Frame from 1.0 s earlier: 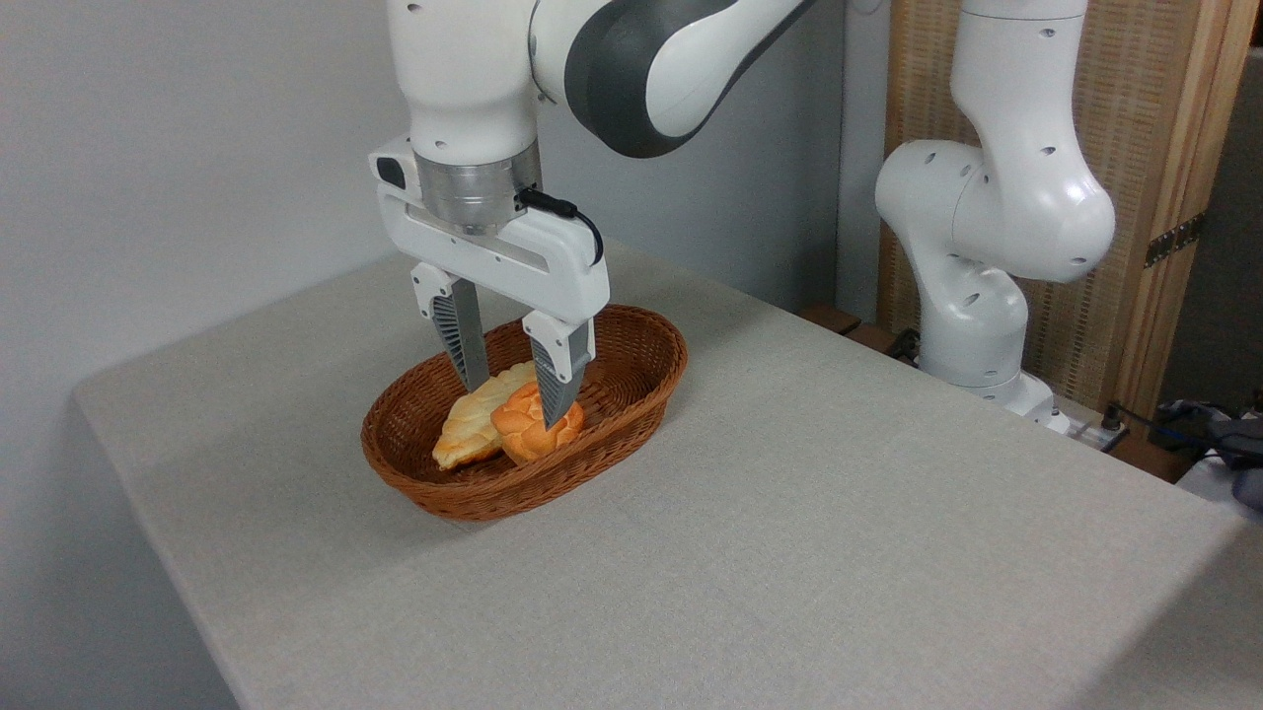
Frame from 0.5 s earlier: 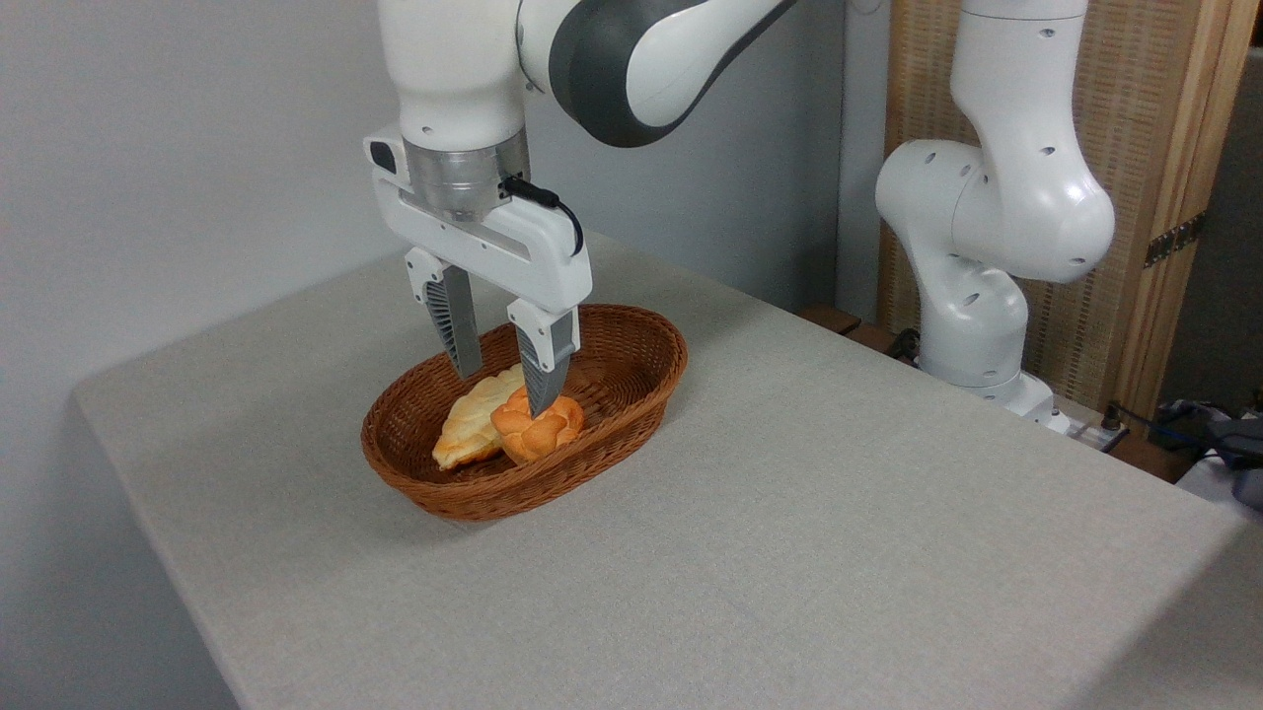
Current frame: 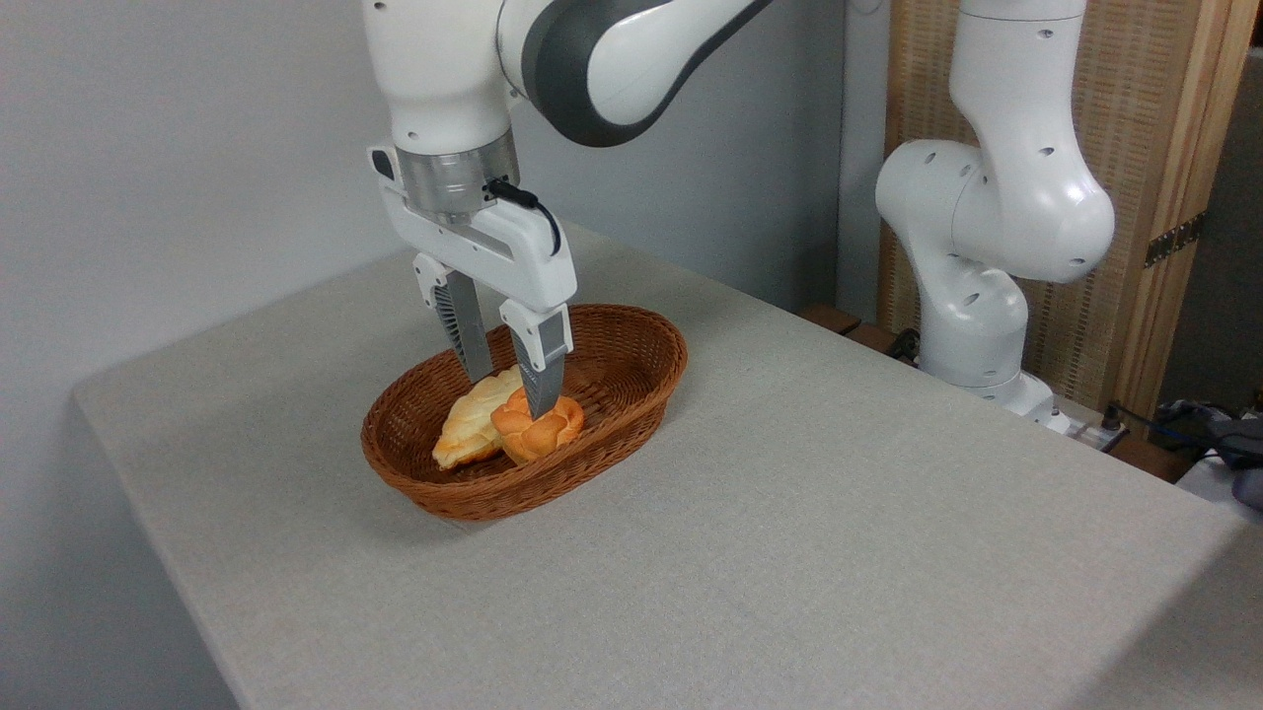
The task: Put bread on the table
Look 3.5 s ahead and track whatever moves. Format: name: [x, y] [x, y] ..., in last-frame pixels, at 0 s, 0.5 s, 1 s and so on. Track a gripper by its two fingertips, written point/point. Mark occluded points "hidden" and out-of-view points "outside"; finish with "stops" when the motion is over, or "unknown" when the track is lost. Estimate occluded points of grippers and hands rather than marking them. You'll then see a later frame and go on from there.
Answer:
round orange bread roll: [539, 424] [539, 424] [539, 424] [535, 424] [515, 410] [546, 452] [577, 495] [602, 529]
robot gripper: [480, 383]/[537, 420] [499, 402]/[549, 440] [513, 412]/[555, 446] [517, 416]/[547, 440] [495, 396]/[525, 422] [520, 436]/[558, 464] [545, 475]/[591, 507] [564, 507]/[618, 540]

